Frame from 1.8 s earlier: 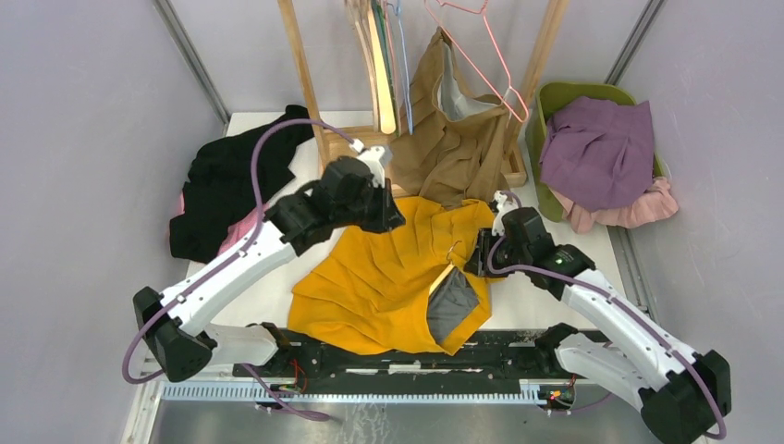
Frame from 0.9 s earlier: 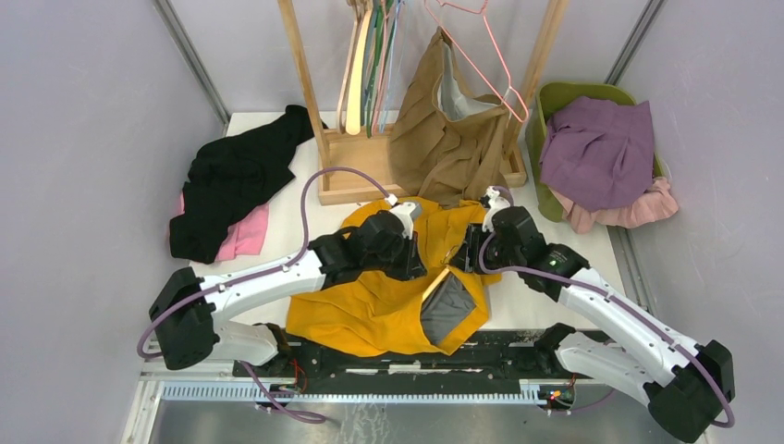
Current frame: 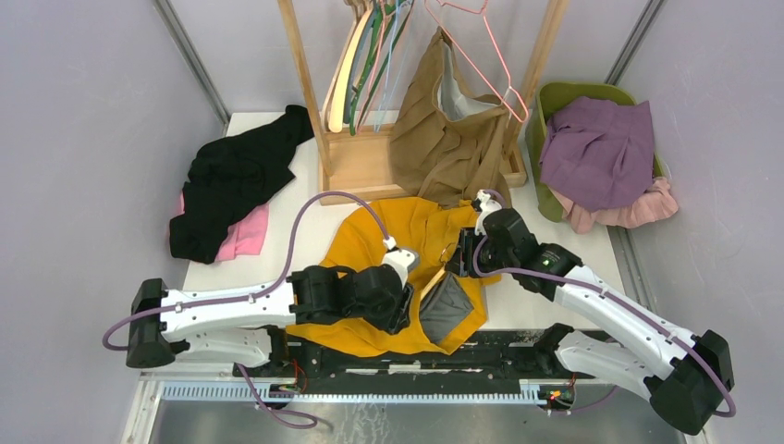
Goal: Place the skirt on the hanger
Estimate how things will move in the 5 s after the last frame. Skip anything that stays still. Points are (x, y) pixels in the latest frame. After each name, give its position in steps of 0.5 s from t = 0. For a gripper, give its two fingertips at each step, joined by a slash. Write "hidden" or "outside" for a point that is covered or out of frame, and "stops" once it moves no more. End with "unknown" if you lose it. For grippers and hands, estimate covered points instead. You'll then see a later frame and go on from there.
yellow pleated skirt: (392, 280) (392, 280) (392, 280) (392, 279) (394, 278) (394, 277) (394, 277) (394, 277) (394, 277) (408, 281) (422, 282)
light wooden hanger with metal hook: (434, 281) (434, 281) (434, 281) (434, 280) hidden hidden hidden hidden hidden (437, 259) (445, 244)
robot's left gripper: (395, 313)/(408, 322) (396, 313)/(416, 329) (405, 309)/(410, 313) (414, 304)/(414, 304) (424, 285)/(424, 285) (429, 287)/(429, 287) (430, 288)/(430, 288) (433, 289)/(433, 289) (437, 291)/(437, 291) (446, 288)/(446, 288) (462, 268)/(465, 270)
robot's right gripper: (446, 267)/(456, 266) (445, 267)/(454, 266) (445, 267)/(453, 266) (445, 266)/(452, 265) (443, 264)/(452, 263) (442, 268)/(452, 267) (443, 267)/(453, 268) (438, 266)/(450, 267) (438, 266)/(450, 268) (437, 259)/(437, 259) (440, 238)/(440, 238)

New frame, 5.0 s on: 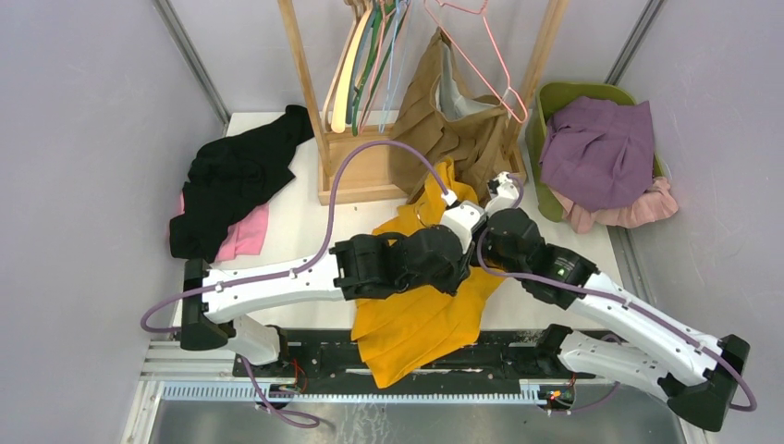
yellow pleated skirt: (423, 282) (436, 278) (450, 269) (432, 297) (421, 301) (420, 299) (421, 299) (421, 299) (425, 301) (431, 303) (438, 304)
light wooden hanger with metal hook: (446, 243) (457, 245) (463, 243) (432, 279) (417, 290) (423, 287) (433, 283) (437, 281) (440, 281) (452, 282) (464, 281)
robot's left gripper: (463, 267)/(468, 270) (449, 182)/(459, 187) (410, 173)/(423, 177) (385, 235)/(397, 239) (377, 265)/(385, 267) (394, 256)/(402, 257) (398, 253)/(406, 254) (400, 251)/(406, 252) (385, 236)/(395, 237) (391, 240)/(397, 241) (385, 253)/(389, 253)
robot's right gripper: (441, 236)/(441, 236) (450, 234)/(450, 234) (461, 224)/(461, 224) (418, 271)/(418, 271) (398, 276)/(398, 276) (415, 272)/(419, 272) (431, 277)/(436, 276) (430, 276)/(436, 275) (438, 273)/(438, 273) (450, 280)/(450, 280) (463, 285)/(463, 285)

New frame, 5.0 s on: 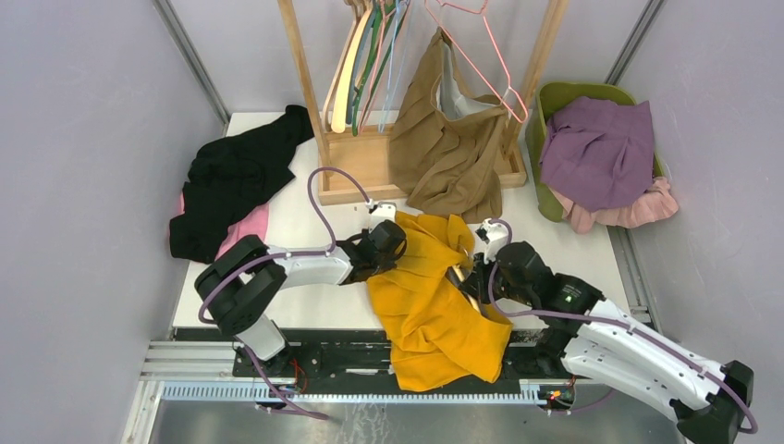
yellow pleated skirt: (437, 304) (445, 299) (455, 279) (464, 260) (468, 238) (469, 215) (471, 225) (464, 246) (456, 261) stops
light wooden hanger with metal hook: (463, 282) (481, 270) (490, 250) (499, 230) (497, 202) (489, 169) (483, 176) (466, 200) (449, 218) (445, 219) (442, 221)
robot's left gripper: (385, 253)/(388, 254) (391, 249)/(394, 249) (377, 242)/(385, 242) (363, 233)/(373, 234) (357, 231)/(367, 231) (347, 232)/(358, 232) (351, 237)/(361, 238) (401, 262)/(410, 269) (429, 281)/(445, 307) (425, 257)/(440, 289) (443, 255)/(456, 287)
robot's right gripper: (462, 285)/(462, 285) (483, 273)/(483, 273) (480, 261)/(480, 261) (480, 225)/(480, 225) (538, 180)/(538, 180) (475, 133)/(475, 133) (472, 142)/(472, 142) (449, 179)/(449, 179) (435, 189)/(435, 189) (431, 190)/(431, 190) (427, 194)/(427, 194)

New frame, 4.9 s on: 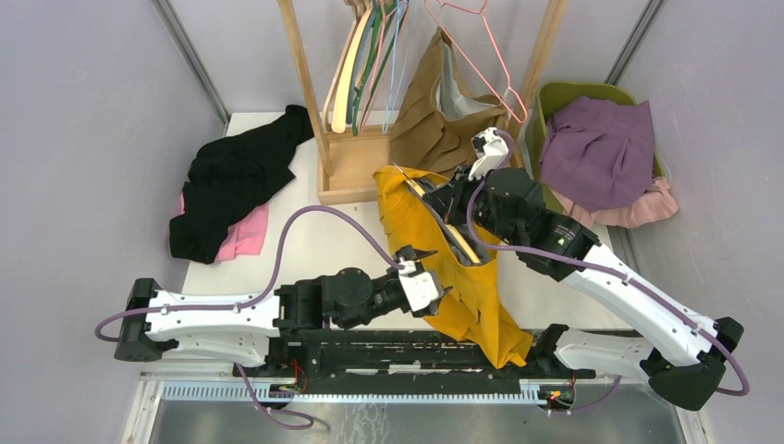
yellow pleated skirt: (453, 262) (452, 262) (451, 262) (451, 264) (450, 267) (450, 266) (449, 261) (447, 253) (415, 239) (396, 243) (387, 245)
light wooden hanger with metal hook: (442, 221) (442, 221) (441, 221) (441, 222) (439, 224) (439, 212) (442, 203) (445, 198) (432, 195) hidden hidden
robot's left gripper: (439, 253)/(452, 285) (453, 256)/(464, 288) (461, 253)/(472, 286) (473, 272)/(474, 277) (472, 260)/(472, 260) (463, 234)/(463, 234) (447, 220)/(447, 220) (442, 205)/(442, 205) (372, 186)/(372, 186) (366, 196)/(366, 196) (374, 204)/(374, 204)
robot's right gripper: (427, 194)/(427, 194) (425, 195)/(425, 195) (425, 195)/(425, 195) (425, 195)/(425, 195) (425, 203)/(425, 203) (431, 204)/(431, 204) (439, 203)/(439, 203) (447, 200)/(447, 200) (456, 202)/(456, 202) (444, 215)/(444, 215) (424, 266)/(430, 266)

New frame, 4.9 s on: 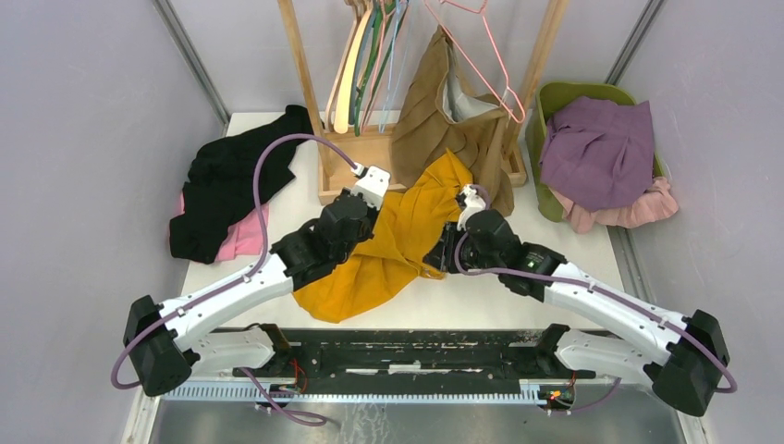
yellow pleated skirt: (387, 245) (387, 245) (387, 245) (387, 245) (387, 245) (381, 246) (376, 241) (371, 266) (367, 281) stops
robot's left gripper: (372, 203)/(372, 203) (378, 207)/(378, 207) (380, 208)/(380, 208) (381, 208)/(381, 208) (382, 209)/(382, 209) (390, 217)/(390, 217) (404, 202)/(405, 202) (433, 193)/(434, 194) (415, 216)/(423, 221) (398, 221)/(420, 234) (398, 226)/(423, 242)
robot's right gripper: (424, 258)/(428, 258) (434, 288)/(442, 292) (439, 273)/(444, 278) (438, 274)/(442, 278) (439, 274)/(442, 277) (436, 269)/(436, 269) (437, 259)/(437, 259) (432, 255)/(432, 255) (437, 255)/(437, 255) (437, 251)/(437, 251) (434, 247)/(434, 247)

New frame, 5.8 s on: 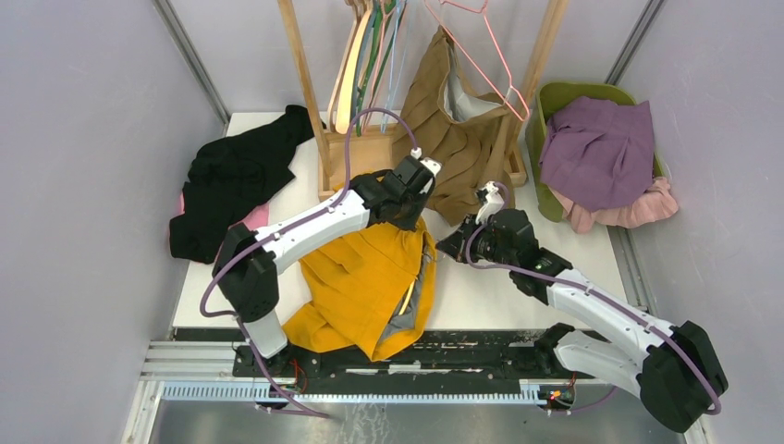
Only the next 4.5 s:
robot's left gripper: (409, 222)/(409, 222) (389, 215)/(415, 227) (386, 282)/(411, 301) (357, 332)/(381, 357) (364, 341)/(387, 366) (386, 337)/(386, 337) (370, 325)/(391, 347) (375, 335)/(384, 346) (391, 330)/(391, 330) (437, 272)/(437, 272)

